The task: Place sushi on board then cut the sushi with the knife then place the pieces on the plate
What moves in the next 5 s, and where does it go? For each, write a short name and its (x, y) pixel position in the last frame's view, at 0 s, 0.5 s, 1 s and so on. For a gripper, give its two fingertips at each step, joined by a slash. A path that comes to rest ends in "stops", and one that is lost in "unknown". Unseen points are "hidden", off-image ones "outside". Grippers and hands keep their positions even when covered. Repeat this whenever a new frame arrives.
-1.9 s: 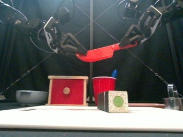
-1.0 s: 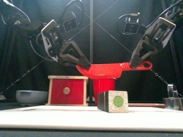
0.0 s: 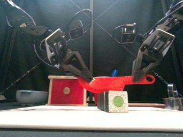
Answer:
red plastic knife: (113, 83) (114, 88) (113, 91) (112, 95) (111, 84) (114, 78) (116, 81) (116, 86) (118, 97) (118, 92) (118, 83)
robot's left gripper: (85, 71)/(85, 68) (84, 75)/(84, 72) (83, 86)/(83, 84) (84, 87)/(84, 85) (85, 71)/(85, 68) (85, 66)/(85, 62) (86, 69)/(86, 66) (85, 74)/(85, 70) (84, 86)/(84, 83) (84, 81)/(84, 78) (86, 64)/(86, 60)
robot's right gripper: (134, 75)/(133, 75) (135, 80)/(135, 80) (135, 90)/(134, 91) (131, 91)/(131, 92) (128, 74)/(128, 74) (135, 68)/(135, 69) (137, 72)/(137, 73) (138, 77)/(138, 78) (143, 90)/(143, 91) (144, 88)/(143, 88) (139, 69)/(138, 70)

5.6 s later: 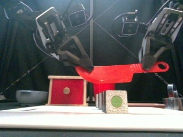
red plastic knife: (119, 72) (120, 80) (122, 81) (120, 79) (120, 77) (120, 76) (120, 79) (121, 84) (121, 92) (122, 100) (121, 88)
robot's left gripper: (85, 62)/(84, 57) (84, 65)/(83, 60) (85, 67)/(84, 62) (85, 66)/(84, 62) (86, 62)/(85, 57) (86, 63)/(85, 58) (85, 67)/(84, 63) (85, 70)/(84, 66) (84, 77)/(83, 72) (82, 82)/(81, 78) (81, 80)/(79, 76)
robot's right gripper: (142, 63)/(142, 64) (146, 72)/(145, 73) (146, 72)/(145, 74) (145, 70)/(144, 71) (144, 65)/(143, 66) (145, 68)/(144, 69) (146, 70)/(145, 71) (147, 76)/(146, 77) (151, 83)/(150, 84) (153, 89)/(152, 90) (156, 87)/(155, 88)

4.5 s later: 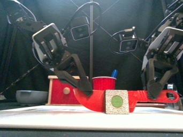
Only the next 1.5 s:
red plastic knife: (122, 100) (121, 88) (119, 77) (118, 65)
robot's left gripper: (82, 82)/(81, 78) (81, 80)/(79, 76) (82, 63)/(81, 57) (85, 55)/(83, 47)
robot's right gripper: (153, 89)/(152, 90) (156, 87)/(155, 88) (151, 70)/(150, 71) (140, 57)/(139, 58)

